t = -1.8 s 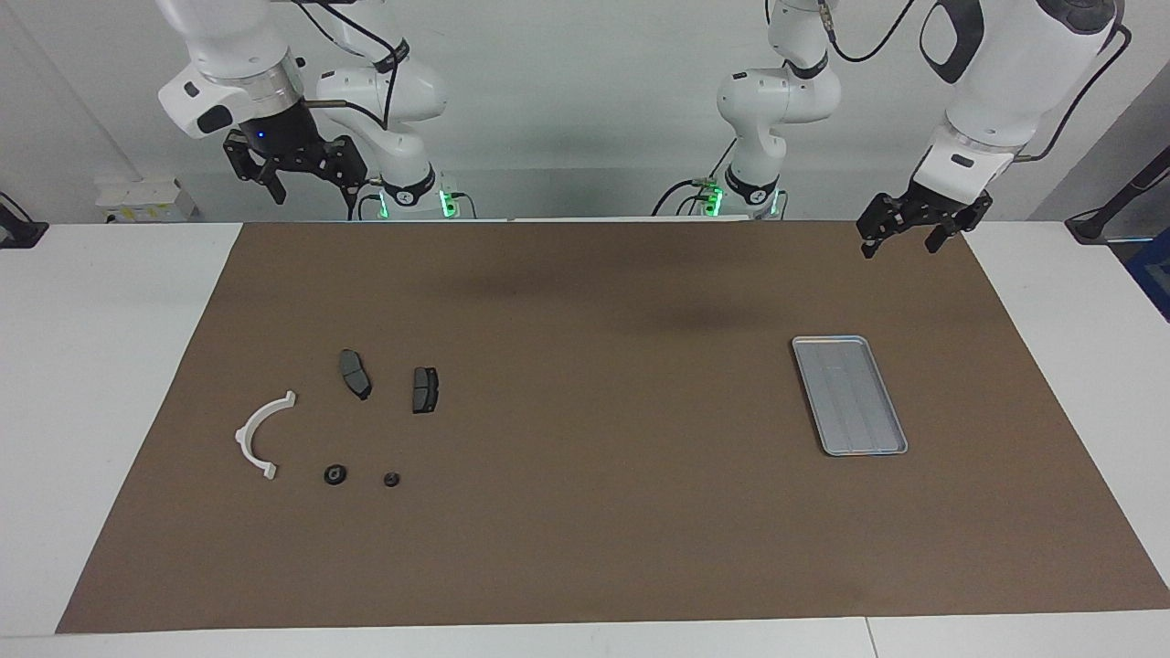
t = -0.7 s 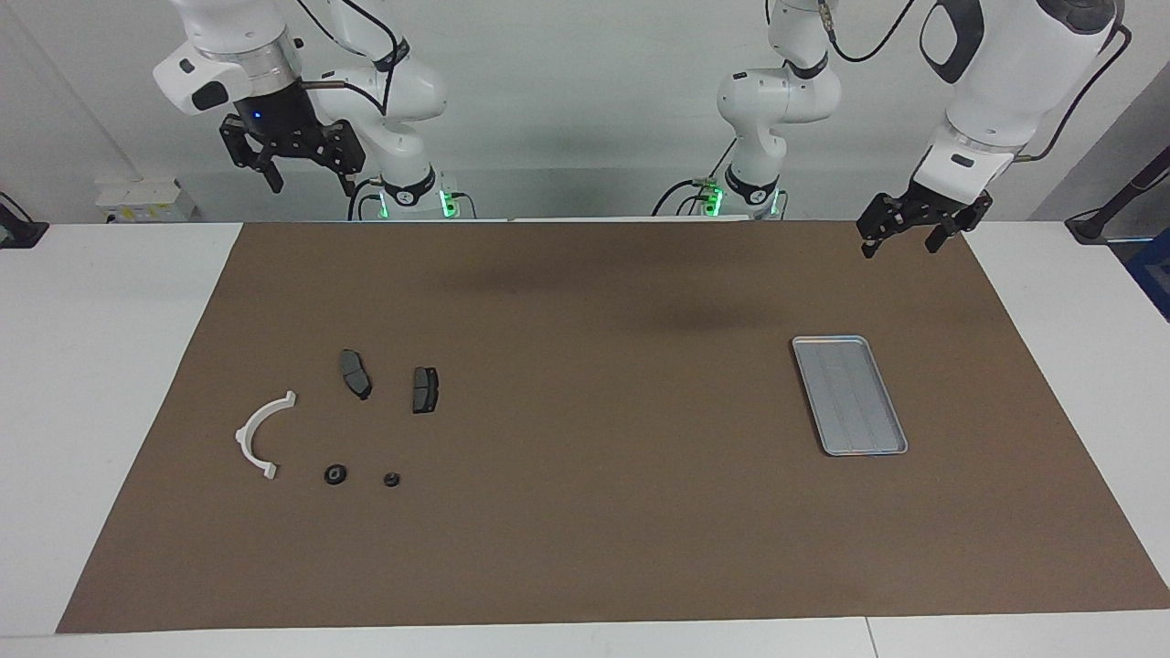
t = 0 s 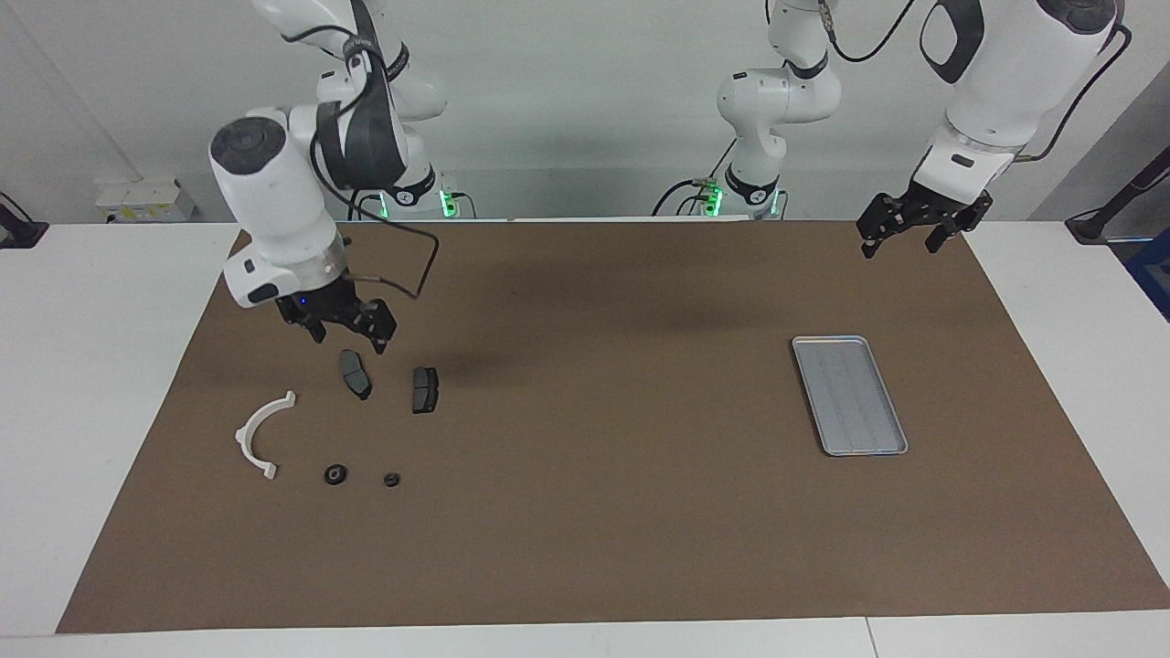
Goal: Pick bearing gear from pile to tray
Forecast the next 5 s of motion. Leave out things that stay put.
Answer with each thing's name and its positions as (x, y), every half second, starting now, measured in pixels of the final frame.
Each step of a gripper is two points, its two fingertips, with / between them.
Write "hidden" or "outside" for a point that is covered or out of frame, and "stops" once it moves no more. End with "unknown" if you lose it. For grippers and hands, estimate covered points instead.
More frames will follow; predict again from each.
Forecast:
small black bearing gear: (391, 479) (391, 479) (391, 479) (391, 479) (392, 480) (396, 483) (423, 438) (561, 386) (647, 373) (655, 396) (649, 398)
robot's right gripper: (322, 334)/(378, 344) (355, 435)/(404, 451) (362, 467)/(409, 488) (369, 473)/(406, 492) (382, 481)/(400, 490) (384, 480)/(398, 487) (407, 434)/(420, 440) (557, 363)/(570, 370) (646, 371)/(657, 379) (645, 393)/(656, 400) (642, 396)/(655, 403)

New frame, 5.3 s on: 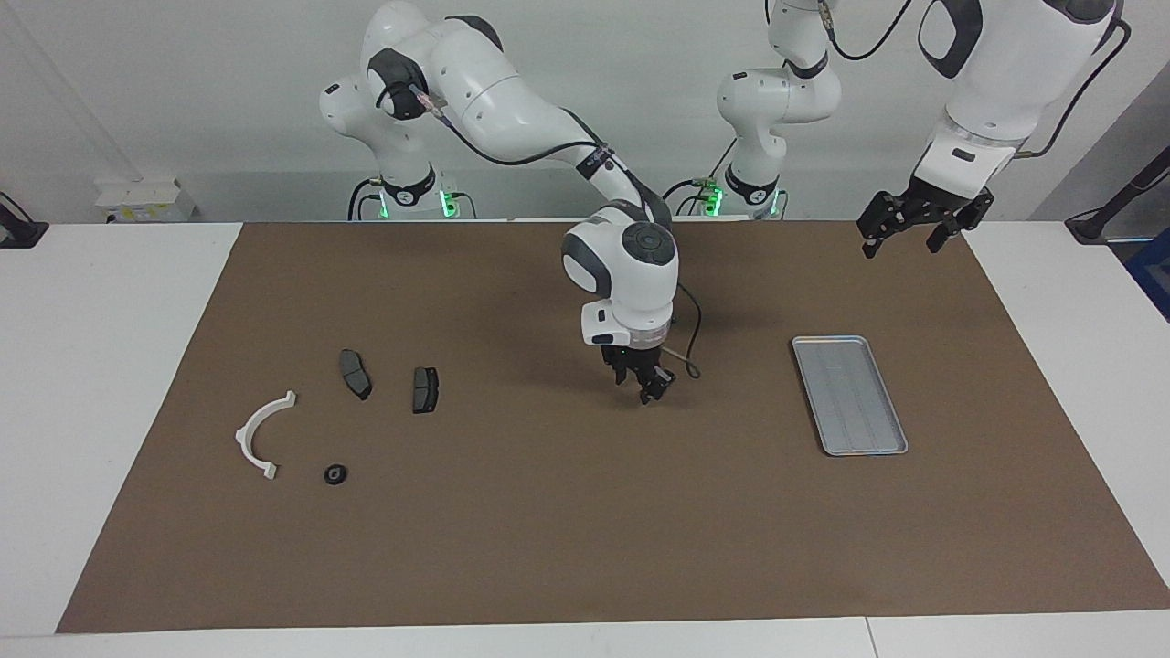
small black bearing gear: (645, 395) (645, 395) (645, 395) (645, 395) (645, 395) (645, 395) (645, 395) (645, 395) (761, 382) (845, 365) (865, 351)
large black bearing gear: (335, 473) (335, 473) (335, 473) (335, 473) (335, 473) (335, 473) (335, 473) (340, 470) (342, 447) (468, 394) (597, 360)
robot's left gripper: (873, 253)/(932, 247) (752, 247)/(808, 237) (660, 353)/(711, 343) (624, 400)/(671, 388) (621, 400)/(667, 388) (623, 399)/(668, 386) (622, 400)/(663, 390) (640, 399)/(651, 396) (764, 382)/(777, 379) (923, 359)/(936, 359) (861, 352)/(873, 351)
robot's right gripper: (623, 385)/(646, 402) (476, 382)/(523, 411) (309, 424)/(361, 445) (299, 462)/(348, 481) (305, 468)/(352, 487) (319, 472)/(352, 486) (324, 474)/(344, 483) (327, 466)/(344, 473) (324, 441)/(343, 449) (418, 380)/(438, 389) (586, 351)/(603, 362)

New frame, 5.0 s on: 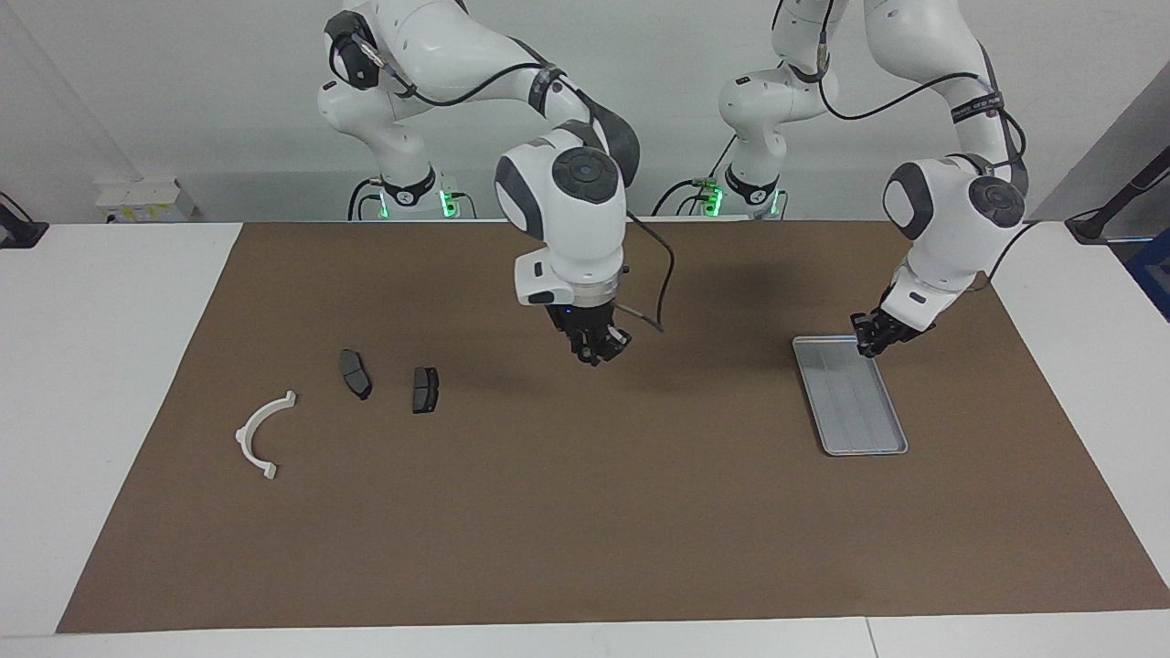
small black bearing gear: (867, 351) (842, 357) (828, 362) stops
large black bearing gear: (594, 358) (642, 393) (638, 407) stops
robot's left gripper: (863, 352)/(875, 351) (839, 358)/(850, 357) (824, 365)/(836, 364) (820, 367)/(831, 366) (814, 367)/(838, 365) (755, 361)/(806, 353) (631, 376)/(682, 365) (612, 404)/(661, 393) (614, 409)/(660, 398) (611, 409)/(653, 400) (623, 412)/(639, 408)
robot's right gripper: (581, 351)/(598, 362) (629, 389)/(644, 400) (627, 403)/(641, 413) (612, 396)/(639, 416) (552, 385)/(593, 417) (383, 401)/(443, 411) (312, 409)/(374, 414) (292, 400)/(356, 405) (279, 255)/(347, 260) (292, 223)/(360, 224) (291, 227)/(358, 227)

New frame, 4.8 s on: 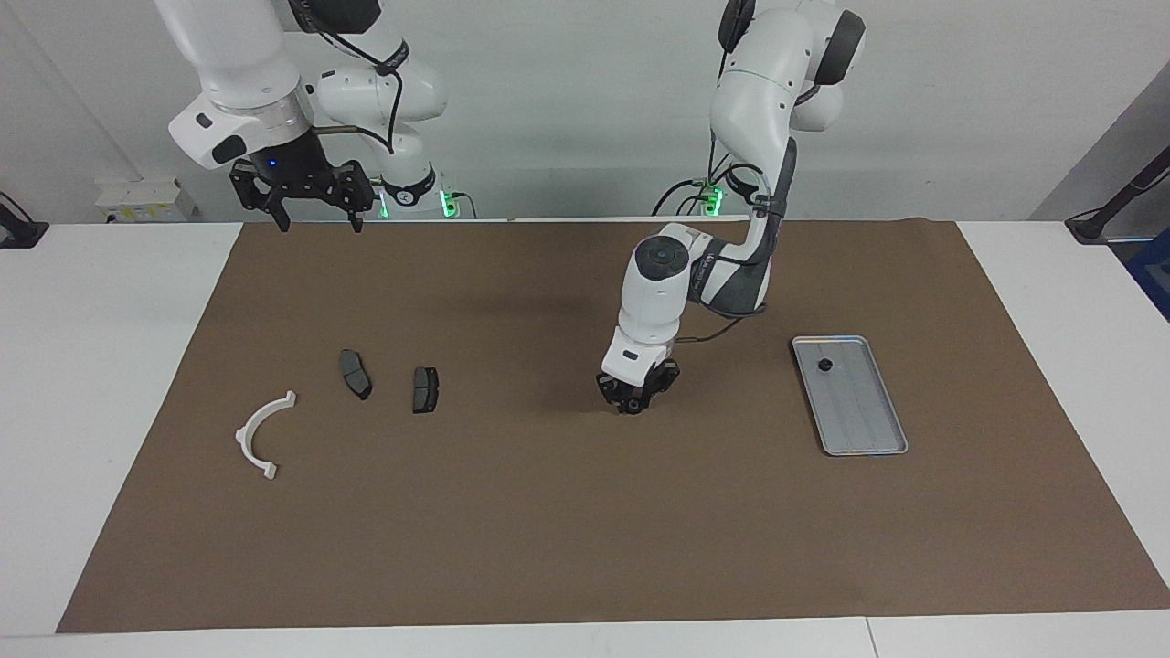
large black bearing gear: (633, 404) (643, 411) (804, 398) (885, 407) (876, 413) (849, 409) (839, 402) stops
robot's left gripper: (619, 412)/(643, 406) (634, 417)/(651, 412) (791, 398)/(811, 393) (908, 410)/(927, 408) (871, 417)/(889, 416) (845, 411)/(862, 409) (834, 408)/(851, 406) (830, 407)/(861, 403) (889, 371)/(945, 365) (890, 284)/(950, 278) (872, 267)/(930, 262)

